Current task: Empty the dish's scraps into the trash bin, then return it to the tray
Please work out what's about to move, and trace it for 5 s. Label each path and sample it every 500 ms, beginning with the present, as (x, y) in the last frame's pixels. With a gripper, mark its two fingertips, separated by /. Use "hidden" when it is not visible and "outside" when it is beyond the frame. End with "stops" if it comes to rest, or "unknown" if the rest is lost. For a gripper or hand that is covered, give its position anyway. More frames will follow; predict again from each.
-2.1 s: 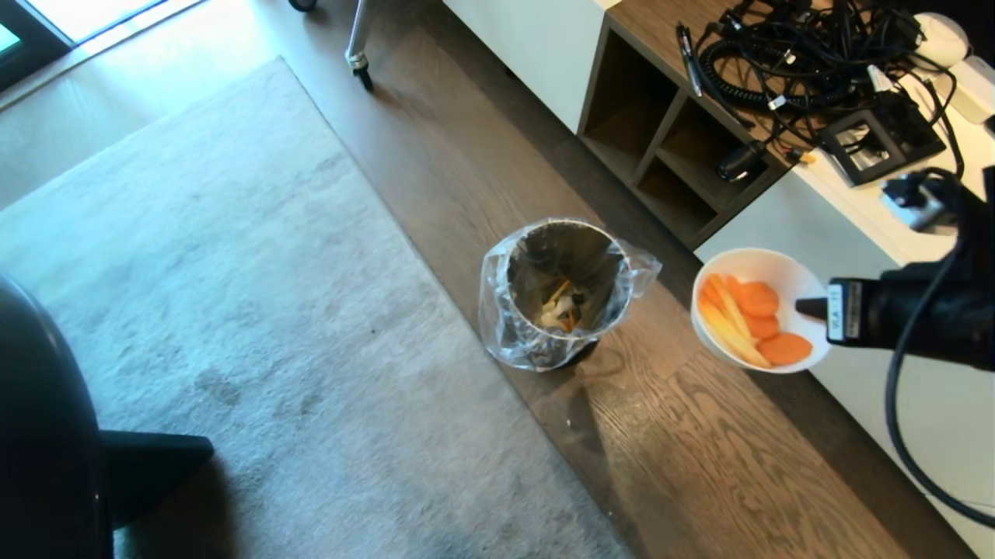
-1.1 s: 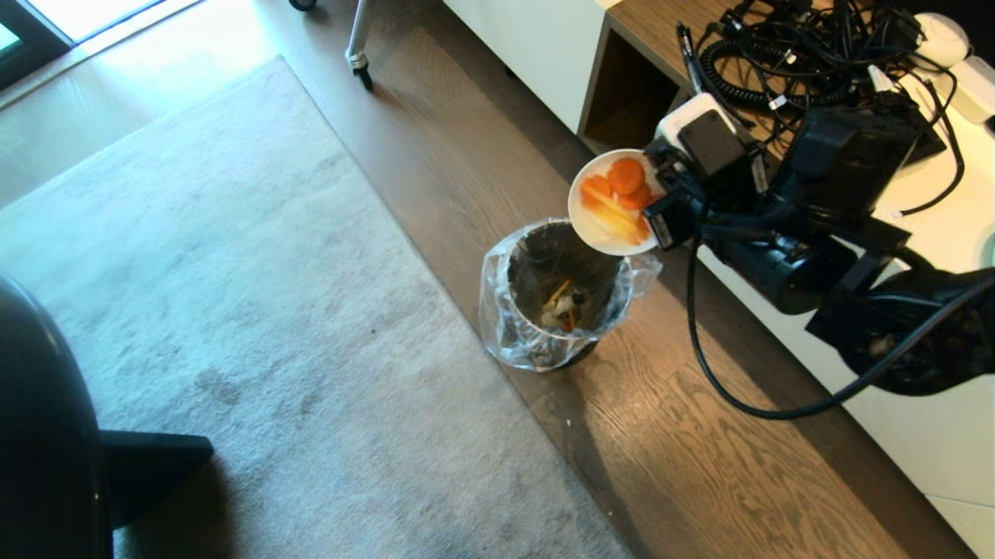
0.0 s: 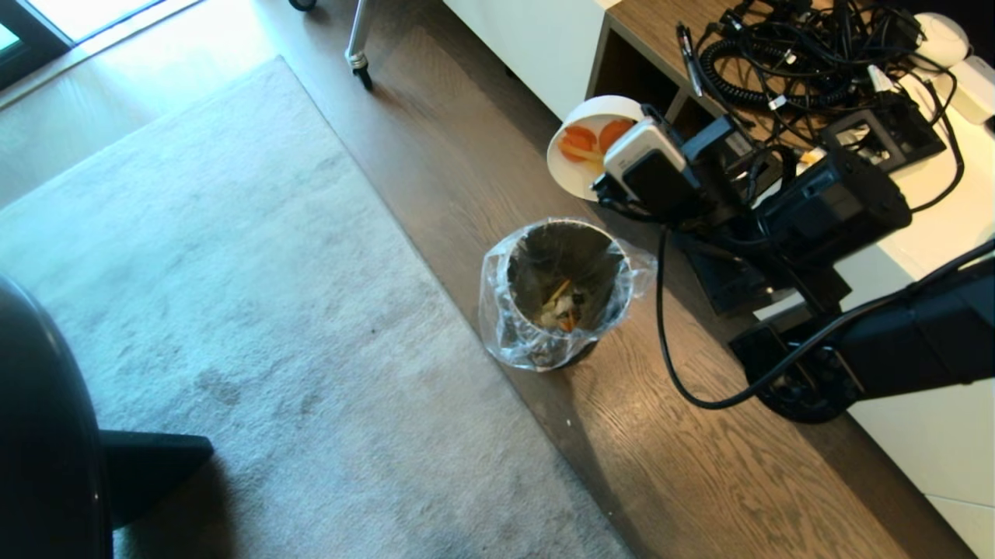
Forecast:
white bowl: (602, 149) (593, 153) (594, 150) (602, 137) (611, 117) (621, 97) (632, 77) (648, 45) (669, 3) (683, 15) (726, 91)
orange and yellow vegetable scraps: (597, 146) (590, 152) (589, 163) (594, 171) (603, 157) (598, 186) (577, 264) (566, 306) stops
robot's right gripper: (639, 114)/(643, 111) (617, 111)/(620, 107) (628, 115)/(632, 111) (632, 95)/(635, 91) (637, 77)/(641, 72) (660, 42)/(664, 37) (672, 19)/(677, 14) outside outside outside (778, 42)/(785, 38)

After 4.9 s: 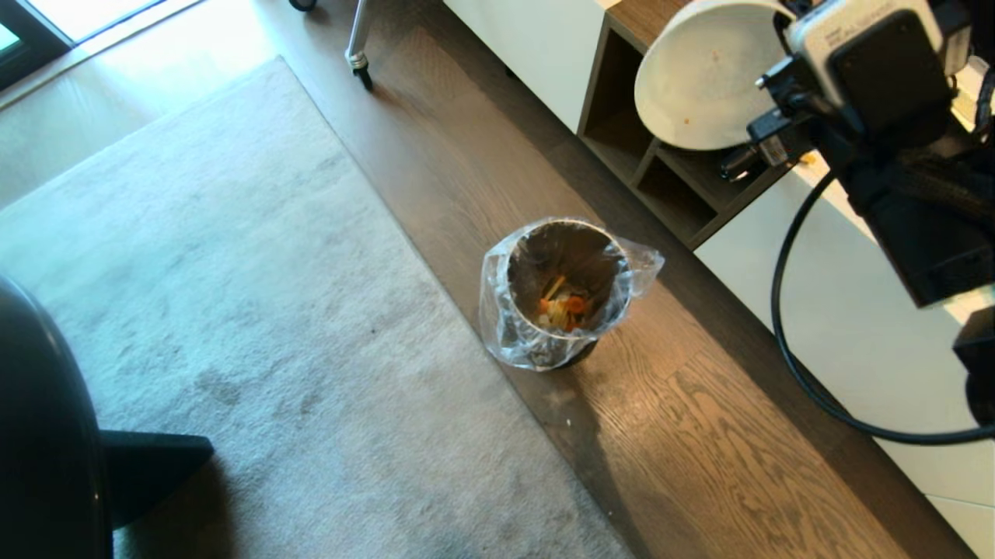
white bowl: (720, 71) (764, 217) (796, 344) (814, 461) (841, 536) (860, 556) hidden hidden hidden (923, 556) (934, 556)
robot's right gripper: (778, 15)/(785, 11) (805, 179)/(810, 176) (822, 283)/(826, 279) (822, 405)/(826, 402) (898, 551)/(902, 549) outside outside outside outside outside outside

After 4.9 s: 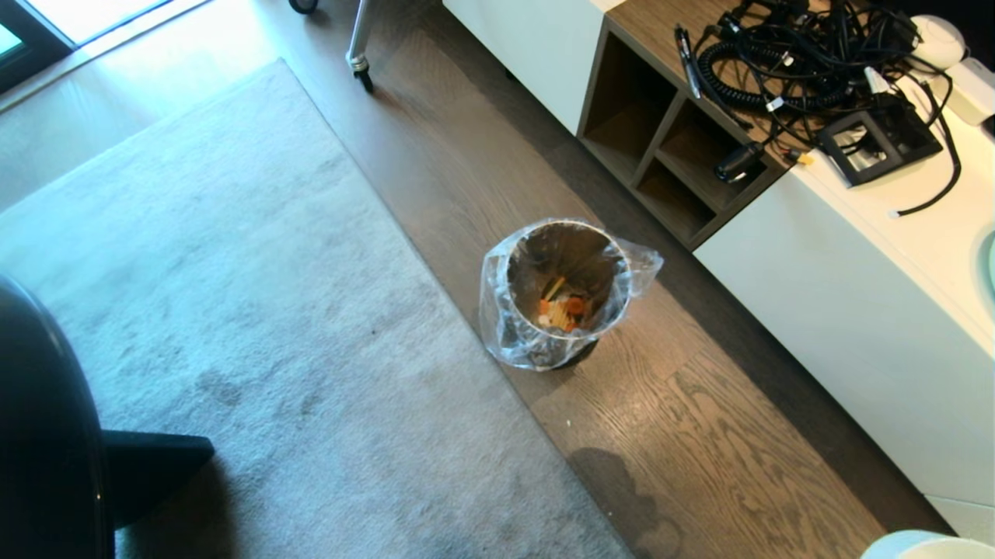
white bowl: (930, 556) (959, 556) hidden hidden hidden hidden (971, 555) (959, 556) stops
orange and yellow vegetable scraps: (566, 306) (566, 306) (566, 306) (566, 306) (566, 306) (566, 306) (566, 306) (566, 307) (563, 320) (561, 334) (557, 356)

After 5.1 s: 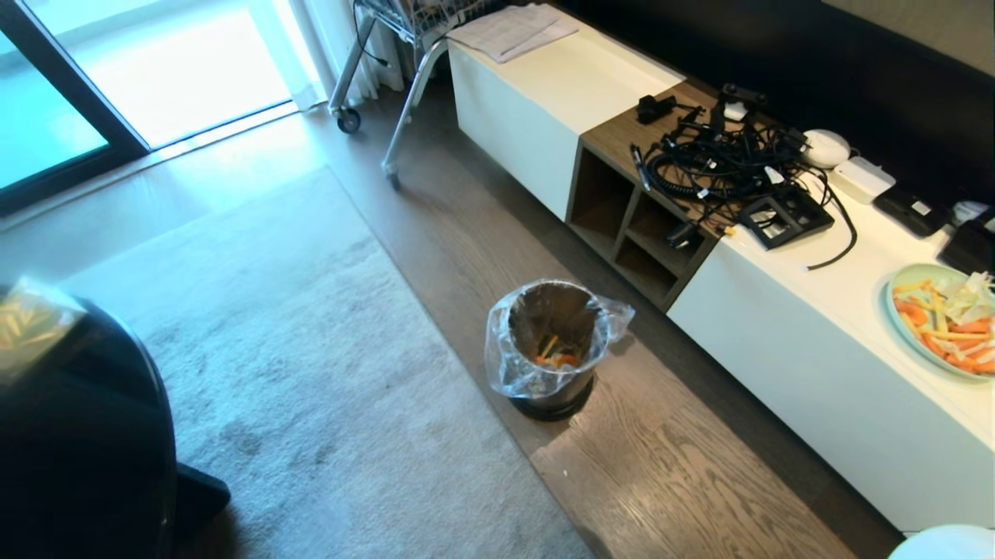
orange and yellow vegetable scraps: (557, 359) (554, 378) (552, 398) (552, 417) (552, 422) (552, 424) (552, 425) hidden hidden hidden hidden

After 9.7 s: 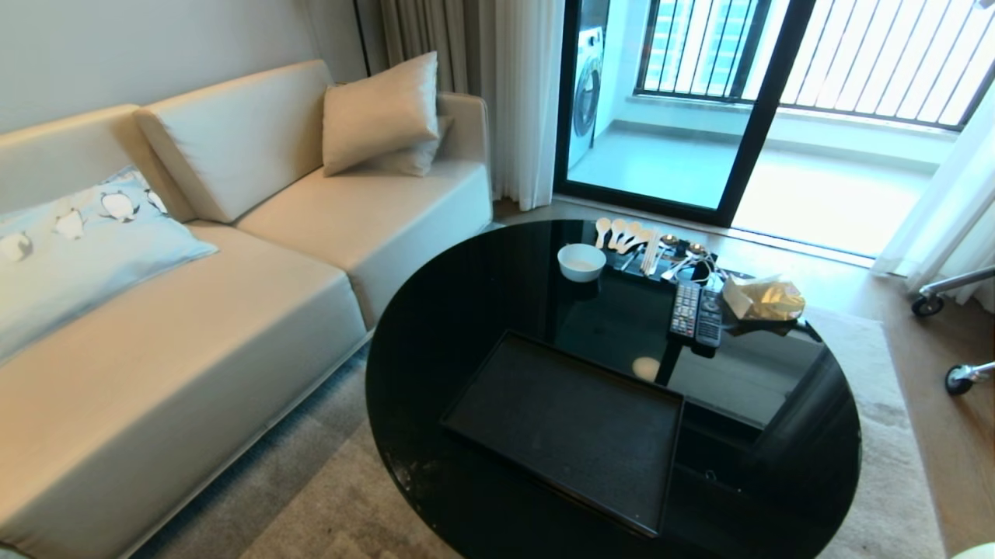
white bowl: (981, 556) (940, 556) (846, 552) (727, 534) (647, 473) (594, 415) (613, 394) (630, 410) (630, 422) stops
robot's right gripper: outside outside (856, 520)/(858, 516) (721, 487)/(722, 483) (627, 417)/(629, 414) (611, 391)/(613, 389) (646, 378)/(648, 377) (661, 403)/(663, 402) (658, 422)/(661, 421) (658, 424)/(660, 423) (637, 414)/(672, 408)

